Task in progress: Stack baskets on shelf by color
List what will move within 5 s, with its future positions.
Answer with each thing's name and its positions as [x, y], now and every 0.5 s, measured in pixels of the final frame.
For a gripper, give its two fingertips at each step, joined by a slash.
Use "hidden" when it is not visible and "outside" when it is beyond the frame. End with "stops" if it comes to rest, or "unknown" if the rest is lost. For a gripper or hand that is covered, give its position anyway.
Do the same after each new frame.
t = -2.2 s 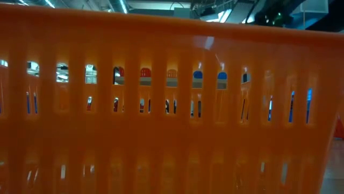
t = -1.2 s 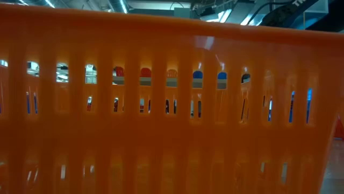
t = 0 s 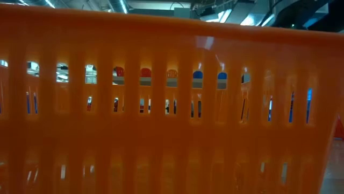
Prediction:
blue plastic basket: [285, 114] [285, 114] [285, 114] [285, 114] [290, 89] [255, 63] [219, 38] [215, 60] [213, 66] stops
right gripper: [266, 100]/[288, 100] [269, 102]/[286, 102] [271, 105]/[285, 105] [275, 105]/[281, 105] [277, 75]/[282, 75] [246, 51]/[252, 51] [216, 26]/[221, 26] [212, 50]/[218, 50] [211, 55]/[216, 55] [207, 55]/[220, 55] [200, 48]/[216, 48]

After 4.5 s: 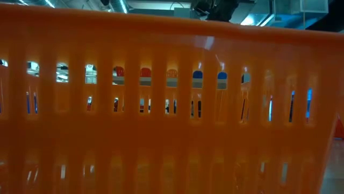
right gripper: [207, 55]/[220, 55] [200, 48]/[216, 48] [200, 50]/[216, 50] [201, 54]/[217, 54] [200, 54]/[216, 54] [200, 55]/[216, 55] [200, 54]/[216, 54] outside outside outside outside

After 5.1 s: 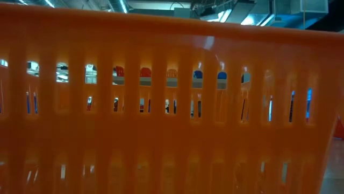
orange plastic basket: hidden hidden hidden hidden hidden [283, 11] [206, 14] [184, 37] [180, 56] [178, 61] [178, 62]
right gripper: outside outside outside [298, 92]/[314, 92] outside outside outside [193, 33]/[198, 33] [189, 48]/[194, 48] [188, 53]/[193, 53] [188, 54]/[193, 54]

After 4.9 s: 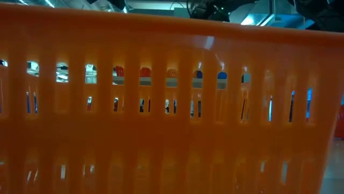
right gripper: [188, 54]/[193, 54] [188, 54]/[193, 54] [188, 54]/[193, 54] [188, 54]/[193, 54] [188, 54]/[193, 54] [188, 54]/[194, 54] [187, 54]/[196, 54] [186, 54]/[197, 54] [185, 52]/[199, 52] [185, 48]/[202, 48] [184, 51]/[200, 51]

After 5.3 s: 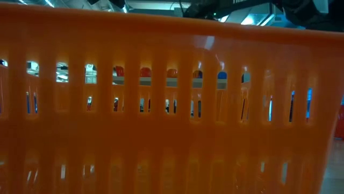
right gripper: [183, 53]/[199, 53] [180, 53]/[197, 53] [178, 54]/[194, 54] [176, 53]/[192, 53] [175, 51]/[191, 51] outside outside outside outside outside outside
left gripper: outside outside outside outside outside outside [59, 43]/[81, 43] [71, 45]/[92, 45] [84, 51]/[106, 51] [88, 72]/[110, 70] [88, 85]/[111, 83]

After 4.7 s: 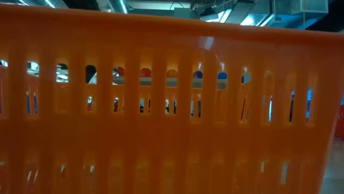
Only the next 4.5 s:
red plastic basket: [97, 116] [97, 116] [97, 116] [97, 116] [97, 116] [97, 116] [97, 116] [97, 116] [98, 86] [106, 53]
left gripper: [87, 84]/[110, 81] [89, 85]/[112, 85] [90, 95]/[111, 94] [90, 105]/[109, 103] [90, 105]/[109, 103] [90, 105]/[107, 103] [91, 108]/[99, 107] [92, 108]/[98, 107] [91, 80]/[97, 79] [98, 43]/[103, 43]

